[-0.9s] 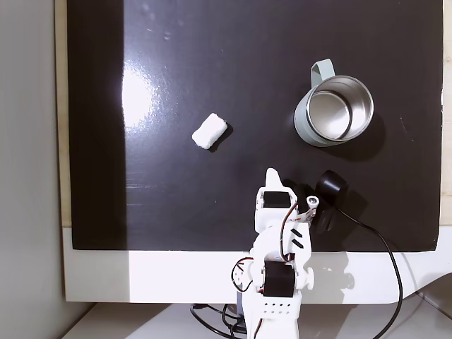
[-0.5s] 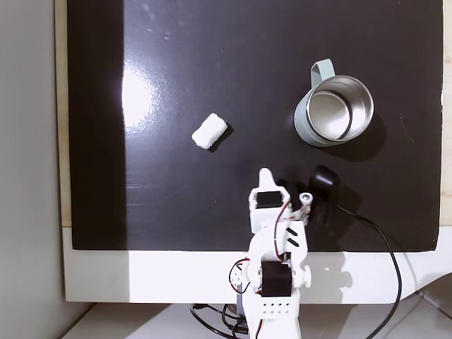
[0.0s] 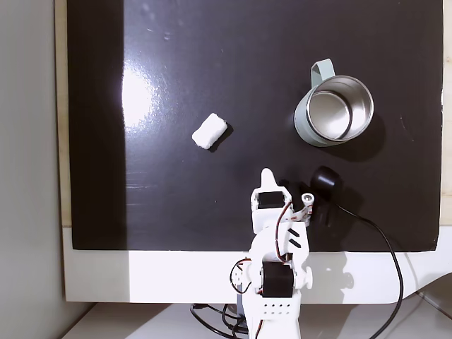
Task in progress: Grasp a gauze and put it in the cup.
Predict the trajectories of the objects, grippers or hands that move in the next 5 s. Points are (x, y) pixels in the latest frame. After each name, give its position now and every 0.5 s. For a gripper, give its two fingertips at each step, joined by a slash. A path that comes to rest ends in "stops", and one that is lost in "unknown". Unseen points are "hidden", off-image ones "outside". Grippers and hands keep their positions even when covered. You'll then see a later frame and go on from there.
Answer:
white gauze roll: (210, 131) (210, 131) (210, 131) (210, 131) hidden hidden hidden hidden hidden (364, 121) (346, 107)
gripper: (270, 171)/(270, 171) (270, 161)/(270, 161) (262, 147)/(256, 134) (240, 149)/(214, 120) (233, 145)/(209, 119) (221, 147)/(201, 126) (223, 146)/(220, 142) (219, 139)/(215, 135) (269, 125)/(266, 118) (361, 127)/(362, 119) (351, 108)/(352, 101)

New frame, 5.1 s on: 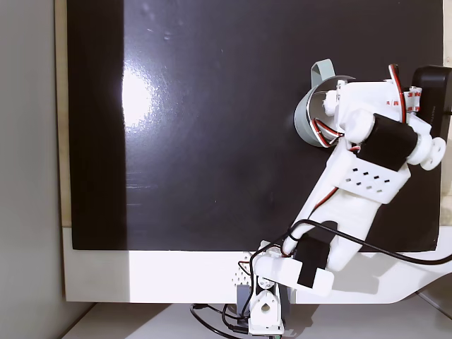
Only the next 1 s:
white gauze roll: (342, 104) (349, 106) (334, 124)
gripper: (346, 107)/(346, 99) (351, 112)/(353, 94) (348, 114)/(353, 71)

